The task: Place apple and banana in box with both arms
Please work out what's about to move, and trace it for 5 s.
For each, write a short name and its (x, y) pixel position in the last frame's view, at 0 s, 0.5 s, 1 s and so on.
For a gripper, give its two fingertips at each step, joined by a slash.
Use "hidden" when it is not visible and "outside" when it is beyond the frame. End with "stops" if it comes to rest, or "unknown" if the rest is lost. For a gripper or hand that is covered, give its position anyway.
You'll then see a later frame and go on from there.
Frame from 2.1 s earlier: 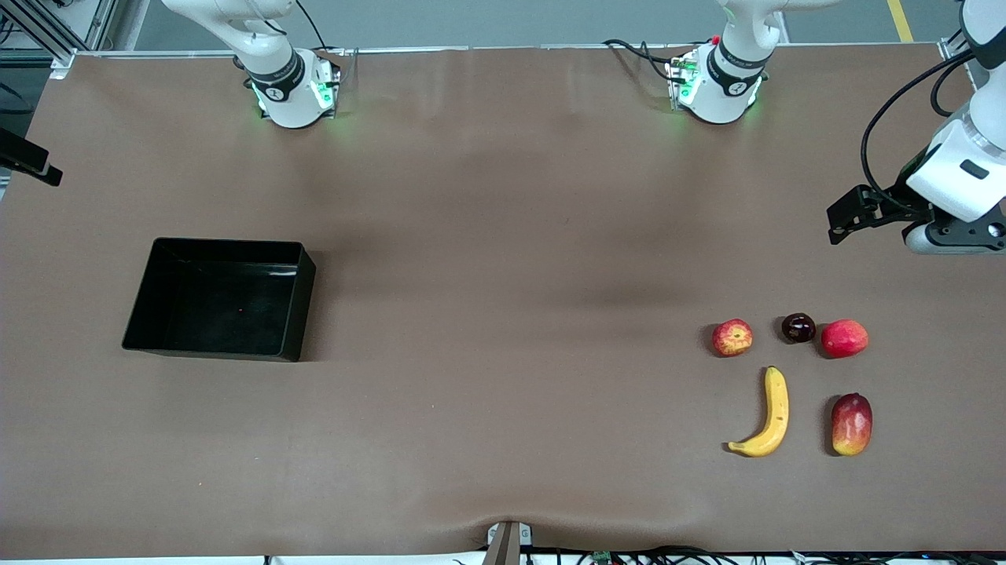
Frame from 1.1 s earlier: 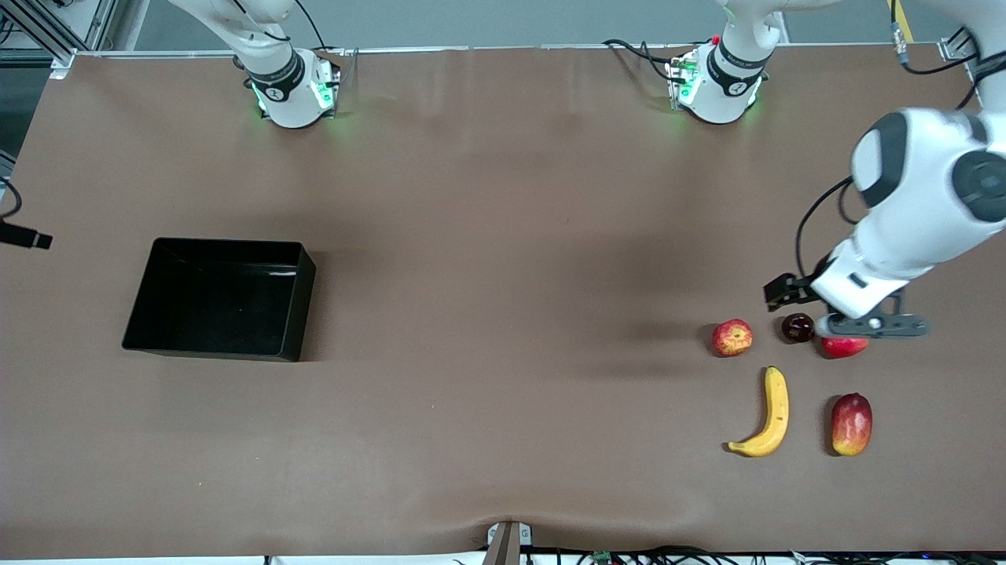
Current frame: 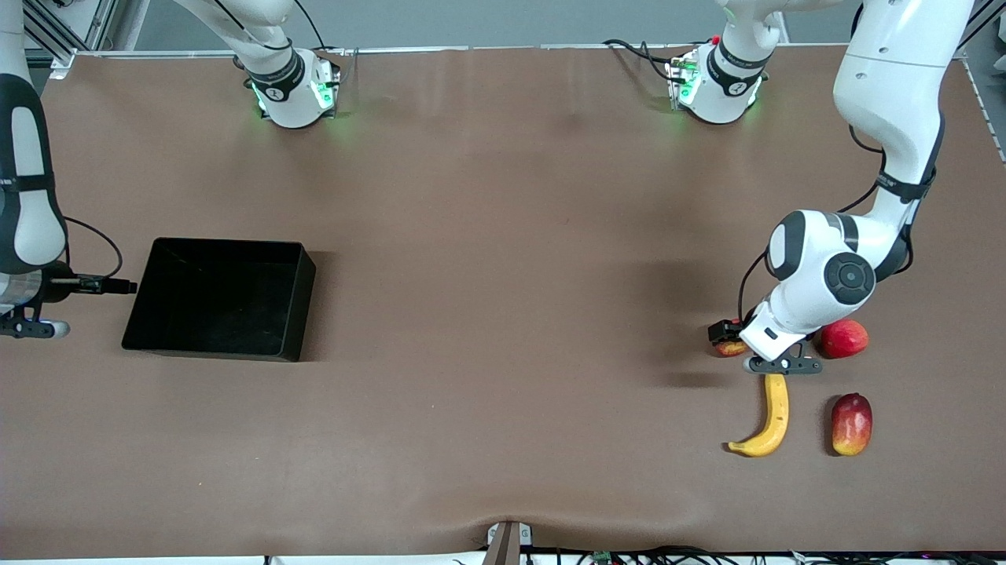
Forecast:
black box: (220, 300) (220, 300) (219, 298) (252, 292) (321, 292) (410, 302) (493, 313) (520, 317) stops
red-yellow apple: (732, 337) (732, 337) (732, 341) (752, 332) (764, 318) (750, 305) (719, 294) hidden hidden hidden hidden
robot's left gripper: (715, 342)/(757, 343) (715, 343)/(747, 343) (719, 345)/(750, 345) (738, 336)/(772, 337) (746, 322)/(782, 323) (737, 308)/(774, 308) (707, 299)/(743, 298) (643, 280)/(678, 275) (562, 280)/(595, 274) (545, 290)/(576, 288) (541, 295)/(571, 294)
robot's right gripper: (85, 280)/(127, 283) (125, 285)/(141, 285) (135, 283)/(137, 283) (146, 279)/(149, 279) (241, 290)/(243, 290) (327, 304)/(329, 304) (427, 304)/(429, 304) (438, 301)/(453, 300) (385, 307)/(428, 307) (268, 316)/(318, 320) (126, 287)/(176, 295)

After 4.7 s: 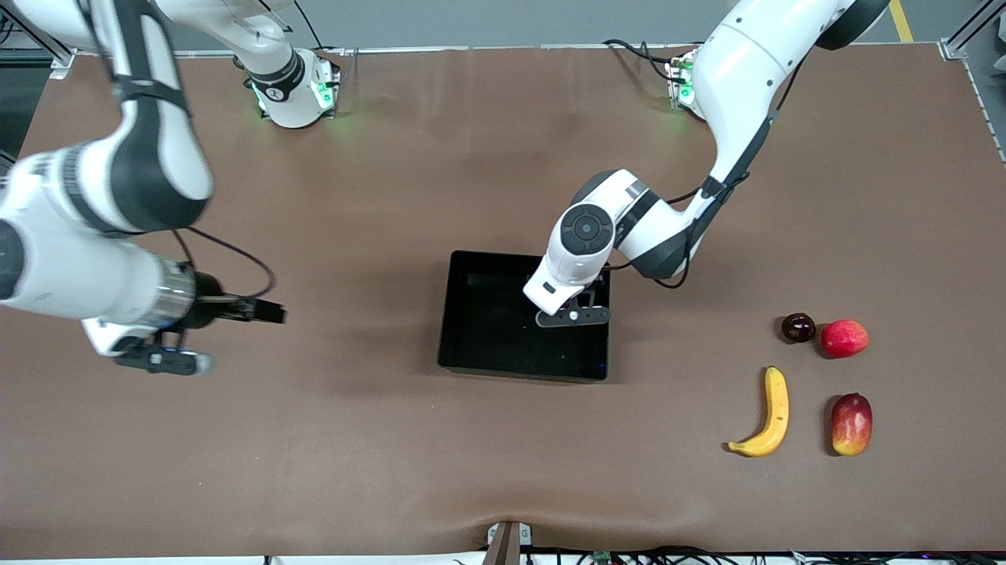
yellow banana: (767, 417) (767, 417) (767, 417) (767, 417) (767, 417) (767, 417) (767, 417) (767, 422) (750, 407) (683, 369) (587, 328)
robot's left gripper: (543, 294)/(574, 292) (541, 295)/(571, 293) (538, 303)/(581, 300) (638, 331)/(691, 326) (744, 368)/(795, 371) (770, 396)/(816, 396) (763, 406)/(806, 406) (772, 410)/(788, 411) (755, 405)/(773, 407) (683, 353)/(702, 353) (586, 311)/(604, 311)
robot's right gripper: (231, 308)/(281, 314) (71, 279)/(123, 284) (2, 216)/(67, 207) (13, 179)/(77, 173) (20, 177)/(83, 180) (14, 172)/(83, 173) (25, 181)/(94, 180) stops

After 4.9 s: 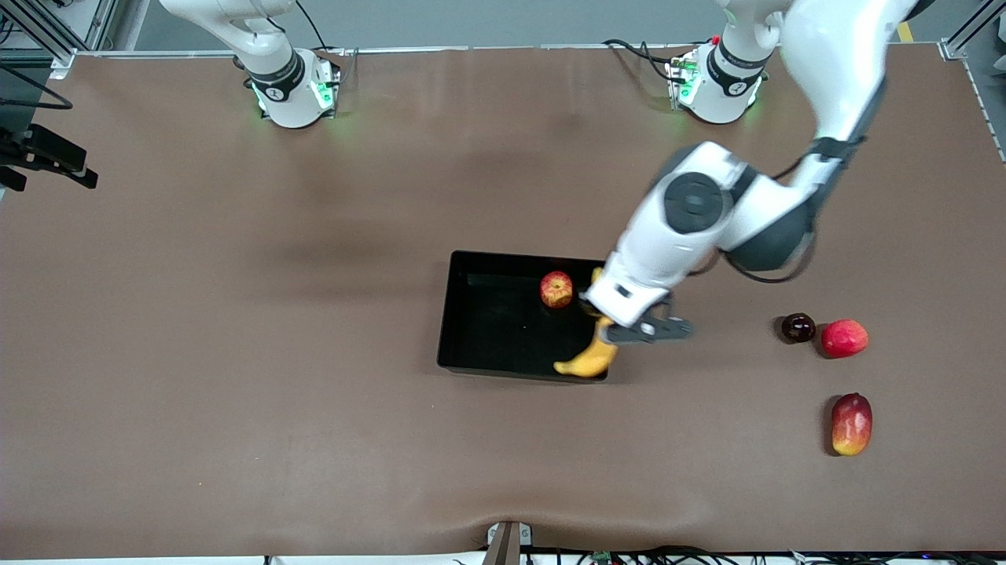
yellow banana: (594, 331) (527, 305) (502, 320) stops
robot's left gripper: (595, 316)/(614, 315) (528, 291)/(546, 291) (505, 308)/(521, 308) (501, 314)/(516, 314) (495, 318)/(527, 318) (567, 334)/(618, 325) (684, 314)/(742, 302) (774, 265)/(843, 254) (824, 228)/(896, 220) (860, 212)/(932, 207) (852, 203)/(923, 199)

